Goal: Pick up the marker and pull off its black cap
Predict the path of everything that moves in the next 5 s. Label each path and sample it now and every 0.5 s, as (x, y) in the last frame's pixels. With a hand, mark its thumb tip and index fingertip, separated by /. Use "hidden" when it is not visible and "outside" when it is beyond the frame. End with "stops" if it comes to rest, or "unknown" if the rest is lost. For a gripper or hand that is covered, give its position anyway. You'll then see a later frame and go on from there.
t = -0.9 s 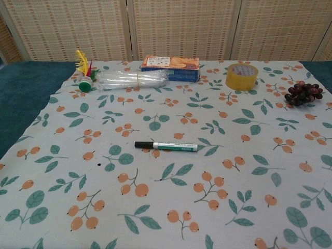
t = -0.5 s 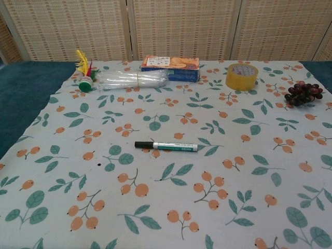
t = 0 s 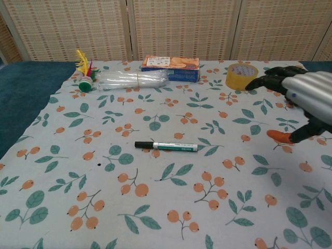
green and white marker: (172, 147) (172, 147) (171, 148) (169, 148) (169, 144) (178, 134) (211, 106) (197, 99) (169, 100) (153, 100) (146, 98)
black marker cap: (144, 145) (144, 145) (144, 146) (142, 149) (142, 147) (148, 135) (178, 97) (174, 79) (143, 77) (125, 77) (118, 75)
left robot hand: outside outside outside outside outside outside (20, 108)/(46, 77) (64, 88)/(83, 67) (94, 80)/(107, 66) (108, 78)/(119, 66) (114, 83)/(123, 73)
right robot hand: (267, 133)/(246, 89) (197, 144)/(185, 120) (183, 150)/(176, 134) (173, 151)/(170, 143) (171, 147)/(169, 139) (180, 138)/(177, 129) (212, 109)/(210, 100) (200, 104)/(199, 96) (172, 105)/(172, 97) (156, 105)/(155, 97) (149, 103)/(149, 95)

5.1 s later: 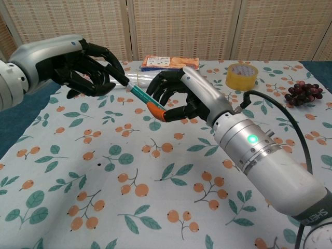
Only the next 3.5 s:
green and white marker: (144, 97) (143, 100) (141, 101) (140, 100) (157, 103) (184, 117) (193, 144) (194, 149)
black marker cap: (117, 75) (116, 78) (114, 80) (115, 74) (107, 71) (99, 111) (119, 141) (132, 146)
left robot hand: (115, 85)/(124, 75) (116, 85)/(121, 79) (117, 85)/(121, 80) (116, 78)/(122, 80) (107, 74)/(114, 79) (98, 115)/(104, 118) (105, 137)/(117, 113) (98, 121)/(113, 80)
right robot hand: (148, 103)/(148, 95) (146, 105)/(146, 98) (144, 107)/(144, 99) (143, 108)/(144, 99) (161, 110)/(161, 101) (187, 121)/(185, 113) (201, 142)/(185, 112) (244, 119)/(221, 69)

